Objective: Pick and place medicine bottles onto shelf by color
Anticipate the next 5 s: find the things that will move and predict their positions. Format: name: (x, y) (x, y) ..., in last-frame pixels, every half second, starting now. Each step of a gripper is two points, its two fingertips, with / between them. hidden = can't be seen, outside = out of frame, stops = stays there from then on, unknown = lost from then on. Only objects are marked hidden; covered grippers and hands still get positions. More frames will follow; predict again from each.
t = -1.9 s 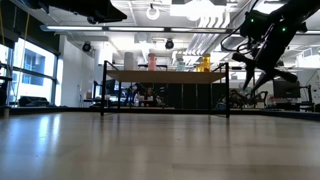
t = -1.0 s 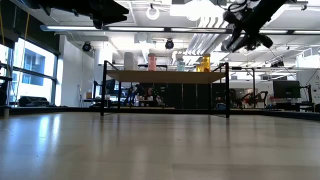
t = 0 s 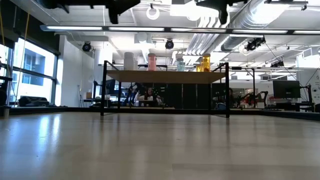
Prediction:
translucent blue medicine bottle with white cap: hidden hidden hidden hidden hidden hidden hidden (172, 8) (175, 18) (178, 23) (178, 25)
robot's left gripper: (139, 1)/outside outside outside outside outside outside outside (174, 10)/(175, 6) (175, 20)/(177, 16) (179, 29)/(181, 25) (179, 28)/(181, 25)
robot's right gripper: outside/(197, 4) outside outside outside outside outside outside/(174, 2) (189, 22)/(190, 31) outside outside/(183, 7) (178, 9)/(178, 19)

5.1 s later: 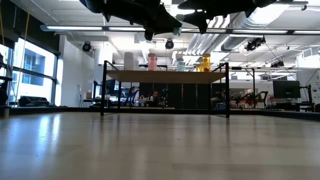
translucent blue medicine bottle with white cap: (178, 25) (178, 25) (183, 25) (187, 25) (191, 27) (186, 41) (182, 55) (181, 62) stops
robot's left gripper: (179, 28)/(181, 26) (179, 28)/(181, 25) (179, 29)/(181, 26) (178, 30)/(181, 24) (169, 16)/(173, 9) (159, 2)/outside (159, 6)/outside (159, 6)/outside stops
robot's right gripper: (178, 9)/(178, 19) (176, 14)/(176, 22) (177, 17)/(177, 22) (179, 18)/(179, 23) (189, 18)/(189, 22) (182, 32)/(183, 35) (178, 48)/(180, 50) (177, 56)/(179, 58) stops

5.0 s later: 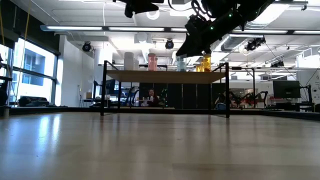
robot's left gripper: (159, 8)/(163, 2) (158, 9)/(163, 3) (158, 10)/(162, 4) outside outside outside (94, 17)/(88, 5) (87, 29)/(81, 19) (86, 50)/(82, 45) stops
robot's right gripper: (177, 56)/(180, 58) (175, 52)/(178, 54) (178, 37)/(181, 40) (185, 14)/(188, 19) (188, 6)/(190, 10) outside outside outside outside outside outside

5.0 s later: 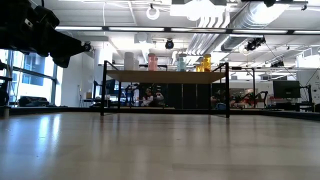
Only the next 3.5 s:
robot's right gripper: outside (246, 22)/(244, 29) (249, 53)/(248, 58) (249, 57)/(249, 62) stops

